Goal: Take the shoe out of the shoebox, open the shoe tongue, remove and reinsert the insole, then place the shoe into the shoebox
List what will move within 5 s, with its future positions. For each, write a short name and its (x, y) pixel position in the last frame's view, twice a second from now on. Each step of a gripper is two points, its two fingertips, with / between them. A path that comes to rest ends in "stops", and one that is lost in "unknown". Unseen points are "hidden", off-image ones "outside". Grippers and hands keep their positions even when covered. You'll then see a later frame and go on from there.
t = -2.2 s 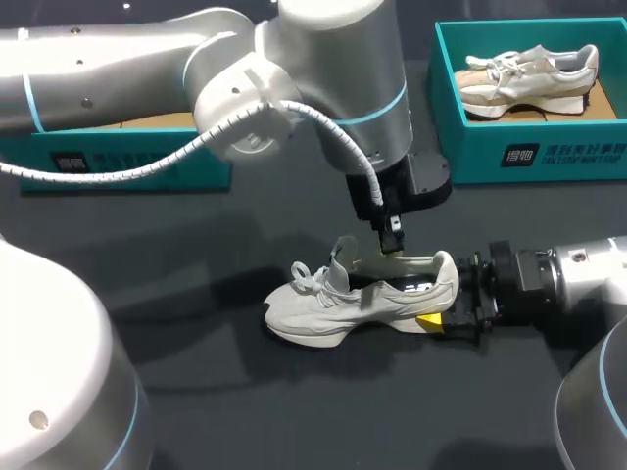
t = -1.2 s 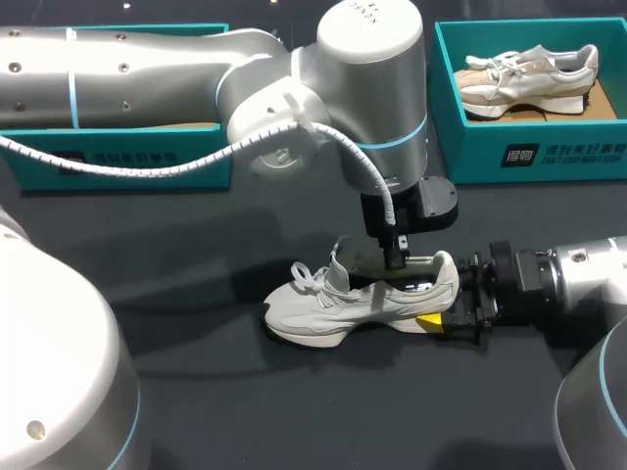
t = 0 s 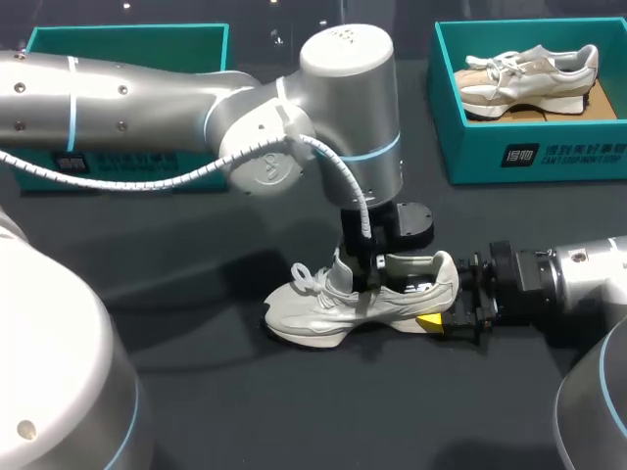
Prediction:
blue and black insole: (366, 300) (366, 300) (366, 300) (366, 299) (366, 297) (365, 296) (364, 292) (364, 287) (367, 273) (380, 268) (391, 267)
robot's left gripper: (378, 300)/(378, 300) (376, 305)/(376, 306) (384, 298)/(385, 313) (383, 296)/(384, 315) (380, 297)/(380, 302) (378, 298)/(378, 299) (364, 299)/(364, 301) (372, 287)/(373, 288) (377, 270)/(378, 271) (395, 265)/(395, 266) (409, 263)/(409, 264)

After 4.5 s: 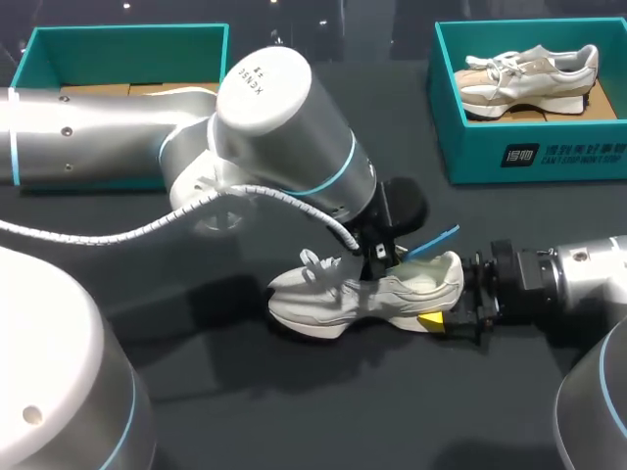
blue and black insole: (380, 268) (391, 267) (385, 273) (382, 276) (382, 276) (381, 276) (380, 273) (385, 267) (401, 258) (397, 269) (397, 269)
robot's left gripper: (395, 265)/(395, 266) (409, 263)/(409, 264) (405, 269)/(405, 271) (392, 255)/(400, 278) (406, 254)/(415, 277) (413, 259)/(422, 280) (412, 267)/(415, 274) (421, 260)/(422, 262) (438, 248)/(439, 249) (426, 252)/(432, 266) (420, 258)/(428, 275)

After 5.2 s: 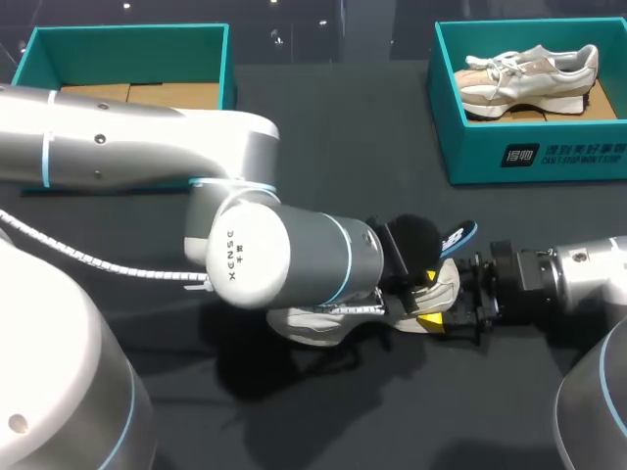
blue and black insole: (397, 269) (399, 265) (420, 254) (443, 241) (454, 226) (493, 180) (486, 165) (465, 165) (438, 175) (412, 186) (389, 194)
robot's left gripper: (421, 257)/(429, 275) (426, 262)/(427, 265) (443, 256)/(444, 258) (471, 238)/(473, 240) (481, 224)/(482, 226) (522, 177)/(523, 179) (507, 158)/(509, 160) (490, 153)/(491, 155) (465, 151)/(466, 153) (431, 167)/(432, 168) (411, 177)/(412, 178)

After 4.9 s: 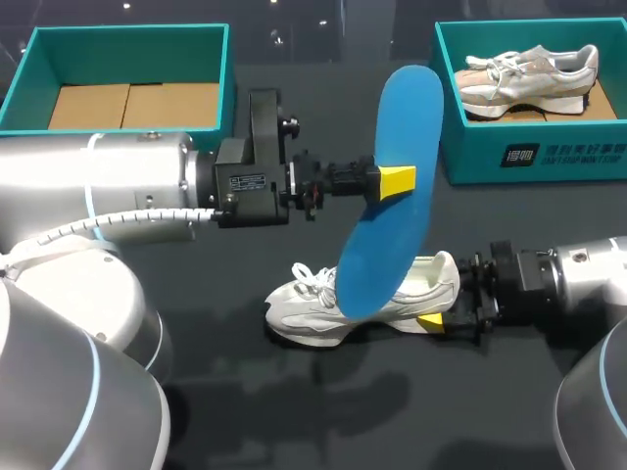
robot's right gripper: (418, 322)/(416, 283) (429, 315)/(427, 271) (454, 307)/(446, 259) (469, 305)/(452, 255) (473, 305)/(456, 254) (468, 298)/(448, 249) (457, 287)/(436, 239) (434, 280)/(412, 231) (412, 276)/(393, 234) (395, 279)/(382, 245) (392, 282)/(382, 256)

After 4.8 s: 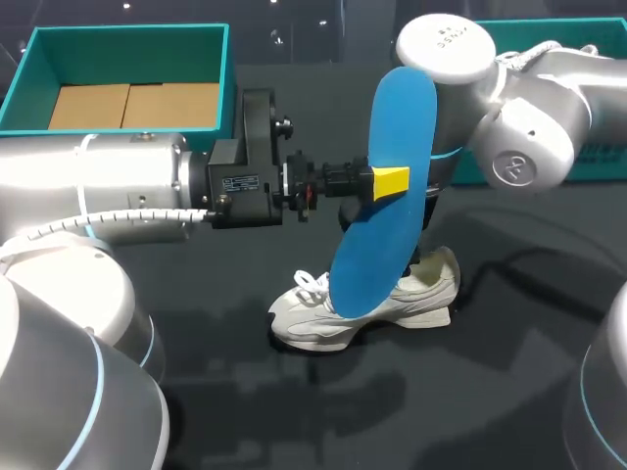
white sneaker: (363, 301) (365, 300) (365, 298) (364, 293) (364, 290) (365, 289) (367, 288) (365, 289) (365, 293) stops
robot's right gripper: (392, 282)/(380, 252) (390, 281)/(384, 264) (393, 274)/(392, 272) (398, 271)/(398, 269) (398, 272)/(398, 270) (394, 277)/(395, 276) (387, 286)/(389, 285) (386, 297)/(389, 296) (384, 303)/(386, 303) (371, 297)/(402, 295) (376, 286)/(424, 282)

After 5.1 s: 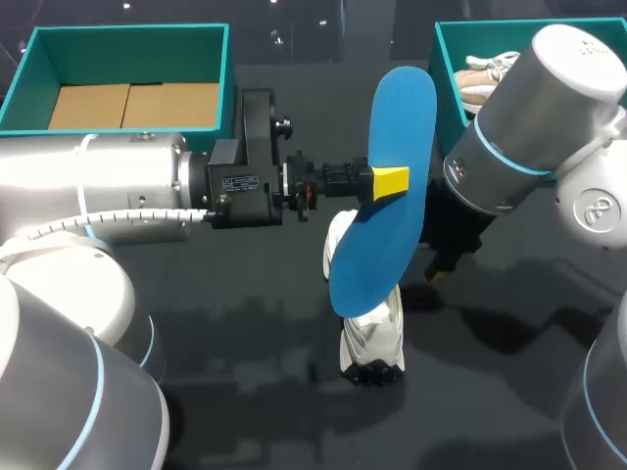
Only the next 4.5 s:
blue and black insole: (385, 194) (389, 165) (394, 143) (383, 142) (360, 155) (350, 163) (341, 163) (320, 157) (325, 166) (337, 168)
robot's left gripper: (407, 177)/(408, 179) (410, 166)/(410, 169) (405, 150)/(405, 154) (390, 157)/(389, 161) (378, 167)/(377, 170) (371, 182)/(370, 185) (366, 179)/(365, 182) (338, 175)/(337, 178) (345, 183)/(344, 186) (347, 185)/(347, 188)
robot's right gripper: (374, 283)/(421, 280) (392, 240)/(434, 254) (399, 220)/(433, 241) (398, 204)/(430, 232) (398, 175)/(426, 211) (399, 173)/(425, 211) (399, 170)/(424, 208) (389, 150)/(406, 196) (383, 143)/(397, 188) (378, 142)/(384, 186)

